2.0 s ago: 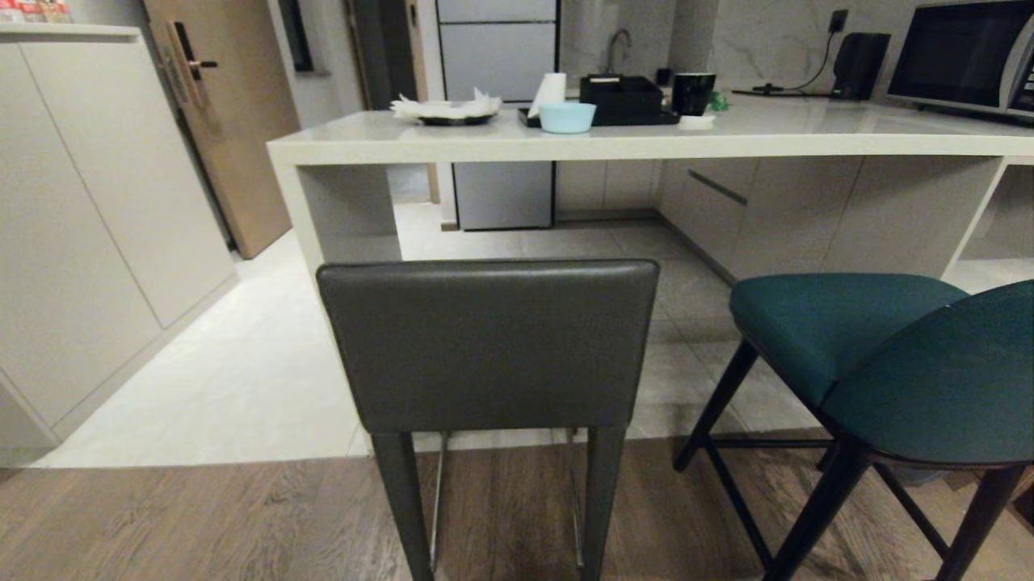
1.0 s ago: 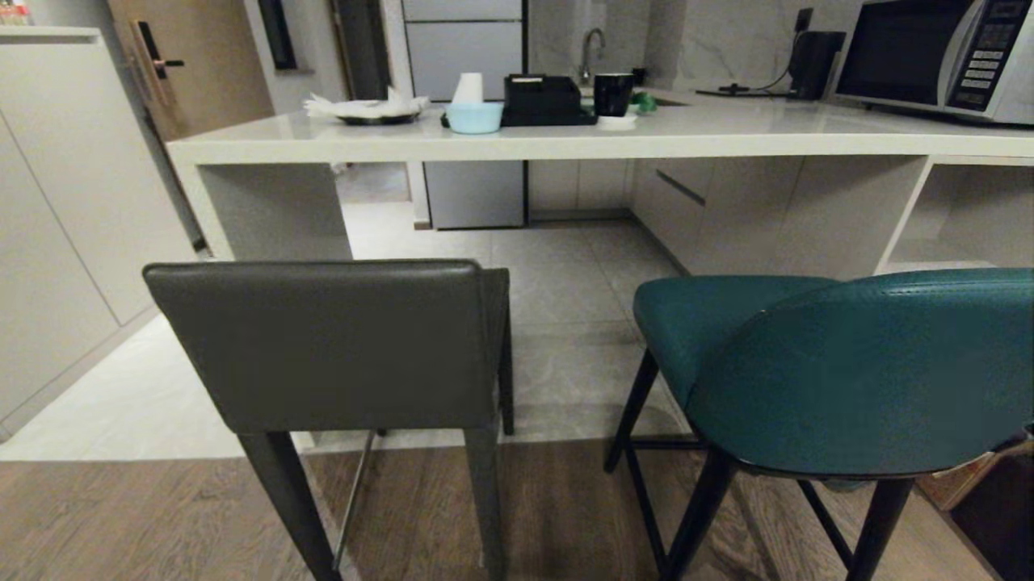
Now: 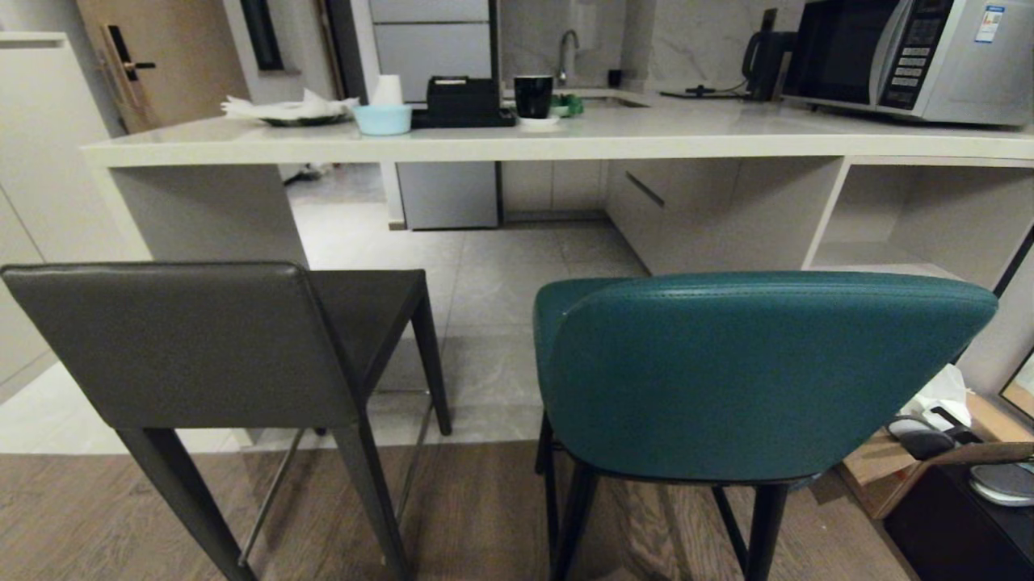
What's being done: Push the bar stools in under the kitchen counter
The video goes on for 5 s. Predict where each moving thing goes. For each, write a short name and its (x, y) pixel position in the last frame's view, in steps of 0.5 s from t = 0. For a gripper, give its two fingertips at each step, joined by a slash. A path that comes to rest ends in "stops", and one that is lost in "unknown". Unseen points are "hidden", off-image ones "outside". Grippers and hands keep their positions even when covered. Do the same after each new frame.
teal bar stool: (740, 416) (653, 416) (598, 416) (567, 416) (567, 416) (567, 416) (562, 416) (558, 412) (552, 406) (554, 396) (558, 391)
dark gray bar stool: (234, 400) (190, 399) (163, 398) (149, 397) stops
robot's left gripper: outside outside outside outside (11, 435)/(15, 435) (248, 296)/(251, 296) (372, 324)/(374, 325) (406, 326)/(409, 327) (415, 337)/(417, 337) (418, 338)/(420, 338) (426, 332)/(428, 332)
robot's right gripper: outside outside outside outside outside (861, 292)/(862, 291) (739, 317)/(741, 317) (717, 325)/(718, 325) (696, 309)/(697, 309) (675, 291)/(676, 290) (687, 283)/(688, 283)

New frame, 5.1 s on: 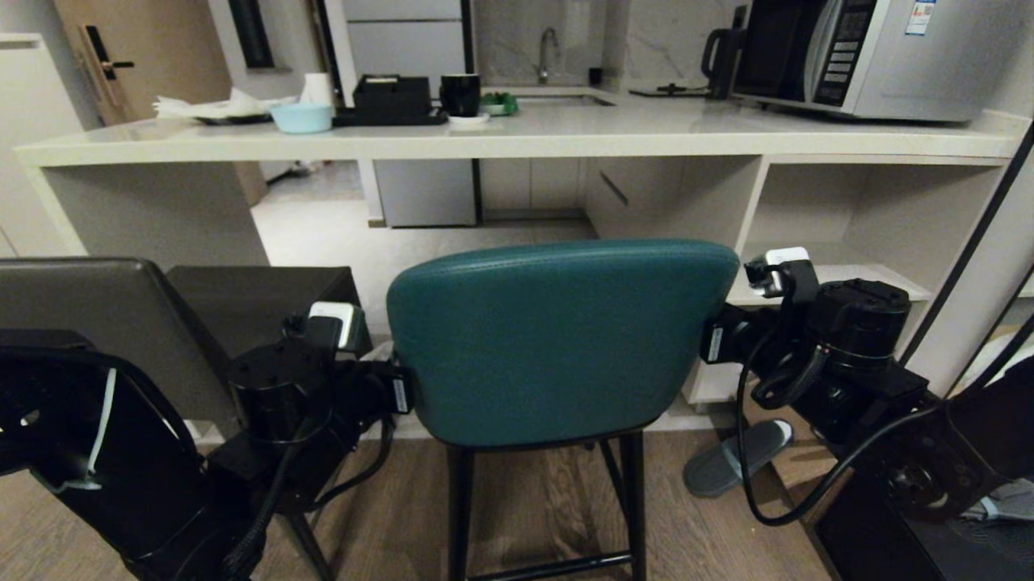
dark gray bar stool: (149, 397) (149, 397) (149, 397) (142, 413) (136, 429) stops
robot's left gripper: (426, 330)/(428, 330) (421, 324)/(423, 324) (414, 316)/(417, 316) (411, 320)/(414, 320) (412, 324)/(415, 325) (412, 321)/(414, 321) (419, 294)/(421, 295) (414, 309)/(416, 310) (410, 312)/(413, 313) (405, 306)/(408, 306) (408, 302)/(411, 302)
robot's right gripper: (687, 285)/(689, 284) (685, 293)/(687, 293) (679, 297)/(680, 297) (678, 296)/(680, 296) (683, 299)/(685, 298) (681, 300)/(682, 300) (678, 309)/(679, 309) (708, 300)/(710, 299) (768, 255)/(770, 255) (709, 233)/(711, 233) (685, 252)/(686, 252)

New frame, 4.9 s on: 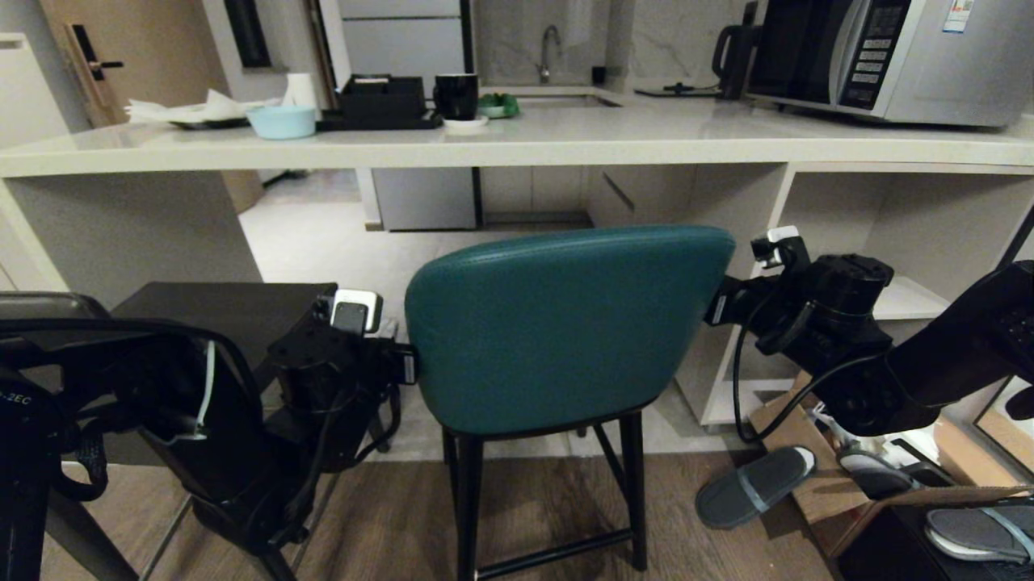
dark gray bar stool: (136, 426) (136, 426) (136, 426) (135, 428) (116, 458) (102, 487) (88, 513) (81, 525) stops
robot's left gripper: (406, 303)/(408, 303) (417, 286)/(420, 286) (407, 281)/(409, 282) (409, 285)/(411, 285) (407, 286)/(409, 286) (408, 286)/(410, 286) (409, 283)/(412, 284) (417, 291)/(419, 291) (397, 324)/(400, 325) (359, 311)/(362, 311) (280, 334)/(283, 334)
robot's right gripper: (687, 250)/(688, 249) (679, 262)/(680, 262) (681, 263)/(682, 262) (682, 270)/(683, 270) (678, 270)/(679, 269) (676, 268)/(677, 268) (672, 268)/(673, 267) (677, 272)/(679, 271) (710, 266)/(712, 266) (752, 255)/(753, 255) (837, 245)/(838, 245)

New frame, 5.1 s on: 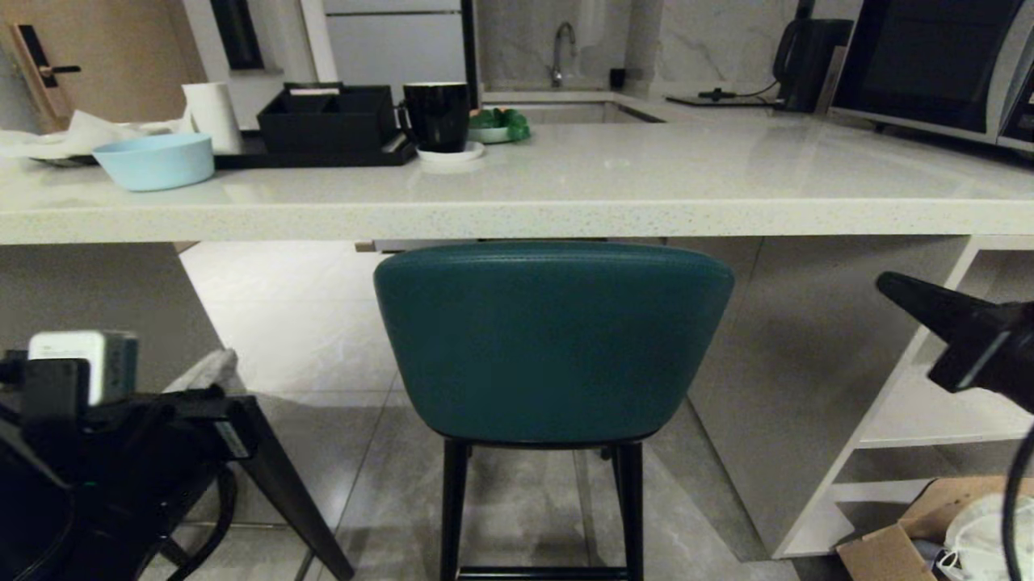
teal bar stool: (551, 391) (551, 391) (551, 391) (551, 391) (550, 387) (544, 361) (537, 332) (532, 306) (537, 295) (568, 293) (618, 292)
dark gray bar stool: (81, 525) (81, 525) (81, 525) (81, 525) (83, 522) (100, 499) (116, 474) (131, 449) (143, 438) (169, 438) (214, 439)
robot's left gripper: (237, 331)/(241, 331) outside outside outside outside stops
robot's right gripper: (884, 244)/(886, 244) outside outside outside outside stops

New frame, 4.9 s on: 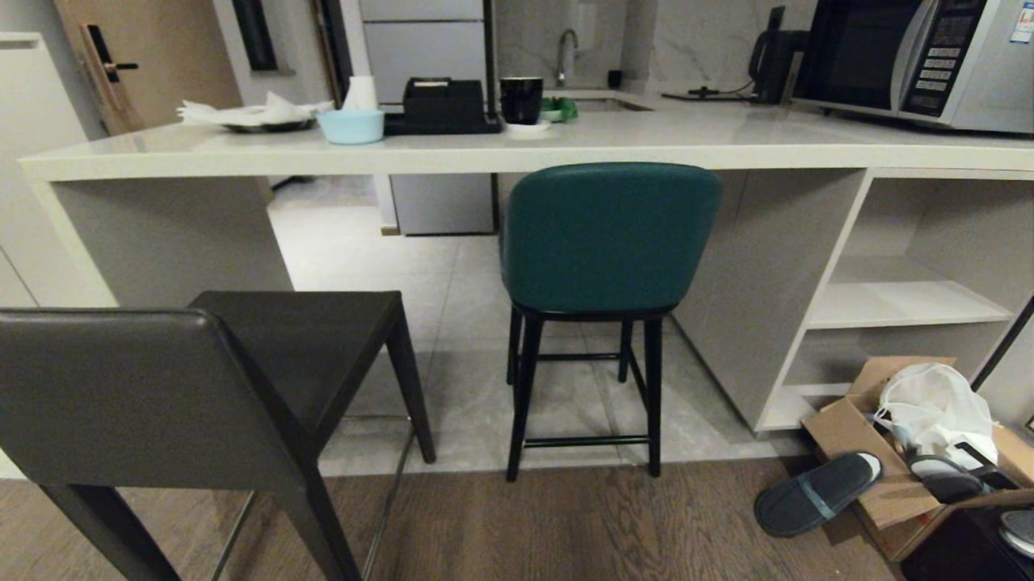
teal bar stool: (606, 292) (652, 290) (698, 289) (741, 288) (786, 287) (818, 287) (823, 286) stops
dark gray bar stool: (202, 439) (248, 440) (294, 441) (362, 441) (455, 442) (526, 442) (535, 442) (543, 442) (546, 442) (542, 439) (531, 431)
robot's left gripper: outside outside outside outside outside outside outside (181, 356)/(185, 356) (328, 326)/(330, 326) (369, 327)/(372, 328) (385, 340)/(387, 341)
robot's right gripper: outside outside outside outside outside outside outside (944, 320)/(946, 320) (775, 285)/(776, 284) (729, 282)/(731, 282) (690, 246)/(691, 245)

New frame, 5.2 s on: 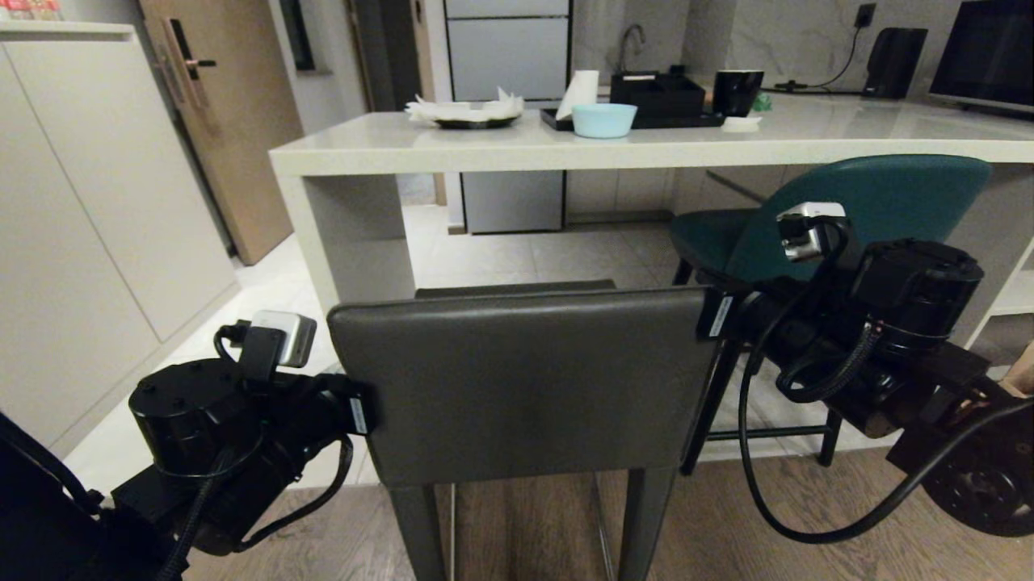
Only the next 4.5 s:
teal bar stool: (830, 286) (830, 286) (830, 286) (850, 289) (870, 303) (890, 321) (910, 340) (938, 376) (953, 391) (953, 391)
dark gray bar stool: (527, 428) (527, 418) (535, 420) (542, 416) (545, 415) (545, 415) (545, 415) (545, 415) (544, 416) (540, 423)
robot's left gripper: (389, 346)/(392, 346) (401, 346)/(403, 347) (408, 344)/(410, 345) (412, 345)/(414, 346) (406, 345)/(409, 345) (412, 332)/(414, 333) (412, 330)/(415, 330) (411, 332)/(413, 332) (409, 329)/(412, 330) (352, 305)/(355, 306)
robot's right gripper: (680, 249)/(681, 248) (676, 237)/(678, 237) (686, 263)/(687, 262) (688, 267)/(690, 267) (687, 266)/(688, 265) (689, 264)/(690, 263) (687, 263)/(689, 263) (686, 264)/(688, 263) (690, 264)/(691, 263) (726, 257)/(727, 257)

